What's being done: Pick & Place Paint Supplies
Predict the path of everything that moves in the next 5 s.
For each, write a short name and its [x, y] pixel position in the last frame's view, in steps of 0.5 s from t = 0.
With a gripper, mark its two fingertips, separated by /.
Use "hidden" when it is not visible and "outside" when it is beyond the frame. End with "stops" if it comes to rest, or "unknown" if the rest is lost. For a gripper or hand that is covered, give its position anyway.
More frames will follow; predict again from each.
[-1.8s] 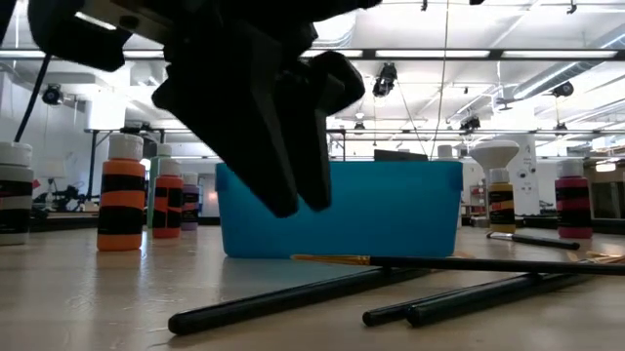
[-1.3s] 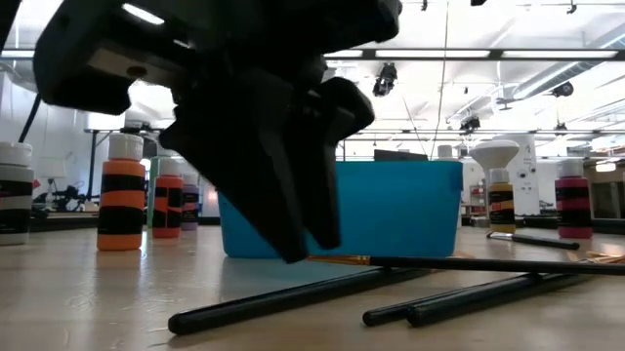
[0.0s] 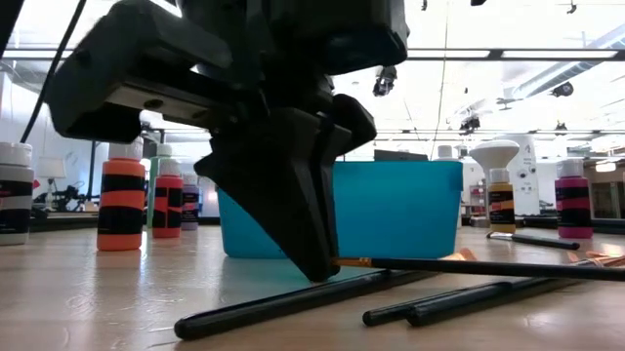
thin black paintbrush with gold ferrule: [477, 267] [469, 181] [430, 81] [398, 1] hidden hidden hidden hidden [367, 2] hidden hidden
robot's left gripper: [319, 268]/[317, 268] [314, 156]/[314, 156] outside outside outside outside outside outside outside outside outside
robot's right gripper: outside outside outside [422, 10]/[422, 10] [398, 9]/[398, 10] outside outside outside outside outside outside

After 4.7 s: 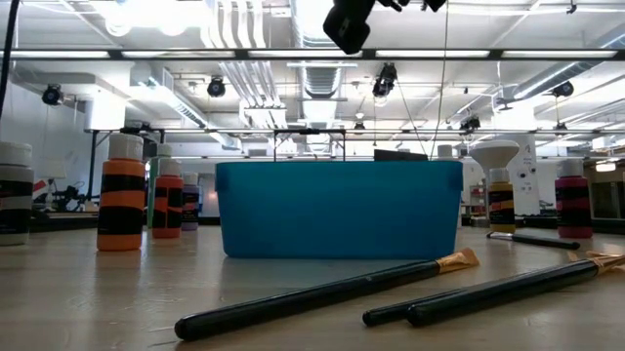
thin black paintbrush with gold ferrule: hidden [355, 3] [346, 8] [342, 16] [343, 16] [345, 16] [344, 16] [343, 21] [357, 25] [330, 54] [320, 53]
robot's left gripper: outside outside outside outside outside outside outside outside outside outside [179, 2]/outside
robot's right gripper: outside outside outside outside outside outside outside outside outside [303, 20]/[303, 21] [305, 24]/[305, 24]

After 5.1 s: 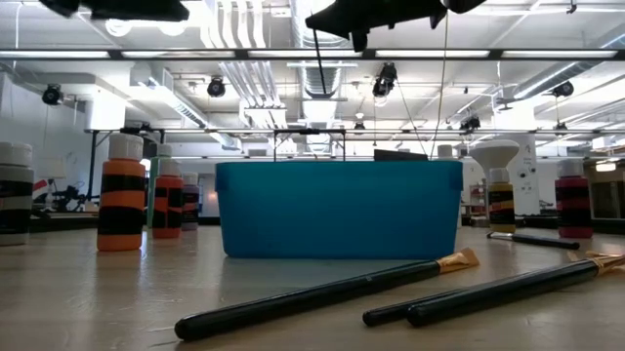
thin black paintbrush with gold ferrule: [318, 53] [323, 70] [327, 108] [329, 129] [328, 138] [324, 159] [322, 175] [322, 180] stops
robot's left gripper: [182, 18]/[188, 16] outside outside outside outside outside outside outside outside outside outside
robot's right gripper: [306, 24]/[306, 24] [317, 49]/[317, 49] [324, 87]/[324, 87] [319, 84]/[319, 84] [322, 98]/[322, 98] [314, 139]/[314, 139] [312, 151]/[312, 151] [317, 160]/[317, 160] [316, 160]/[319, 161] [319, 131]/[325, 134] [341, 24]/[343, 27]

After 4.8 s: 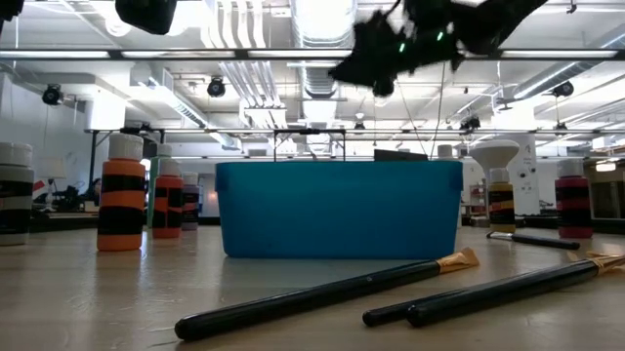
robot's right gripper: [327, 71]/[332, 77] [367, 5]/[367, 5] [445, 50]/[444, 50] [473, 93]/[473, 93] [498, 135]/[498, 135] [495, 168]/[499, 169] [486, 203]/[501, 201] [478, 213]/[493, 210] [486, 238]/[503, 237] [481, 239]/[493, 239] [484, 239]/[488, 239]

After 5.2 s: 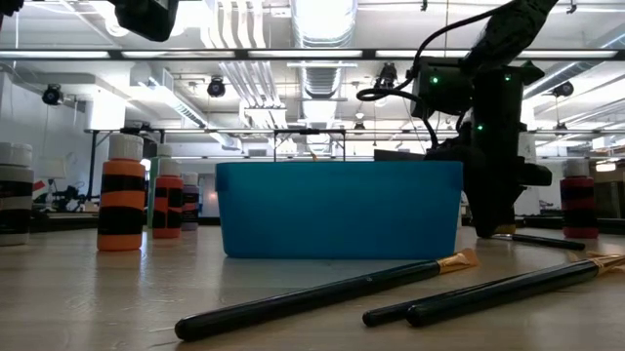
black paintbrush with silver ferrule: [536, 241] [476, 183] [415, 125] [363, 82] [344, 105] [331, 131] hidden hidden hidden hidden hidden
robot's right gripper: [486, 239]/[487, 239] [464, 212]/[464, 212] [402, 109]/[402, 109] [347, 51]/[347, 51] [344, 78]/[344, 78] [320, 97]/[320, 97] [316, 122]/[316, 122] [320, 151]/[320, 151] [322, 160]/[322, 160] stops

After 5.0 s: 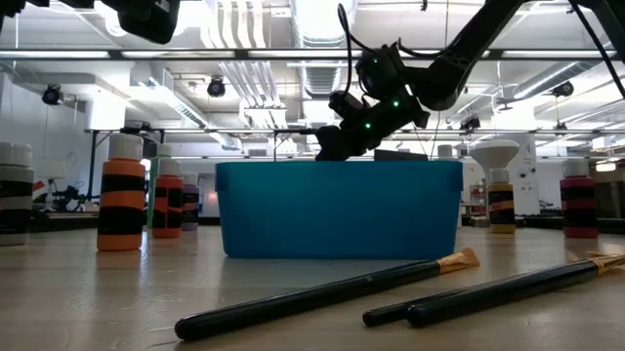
robot's right gripper: [317, 160]/[321, 158] [323, 119]/[330, 118] [343, 34]/[345, 34] [381, 6]/[381, 6] [460, 34]/[460, 35] [564, 80]/[565, 82] [623, 159]/outside outside outside outside outside

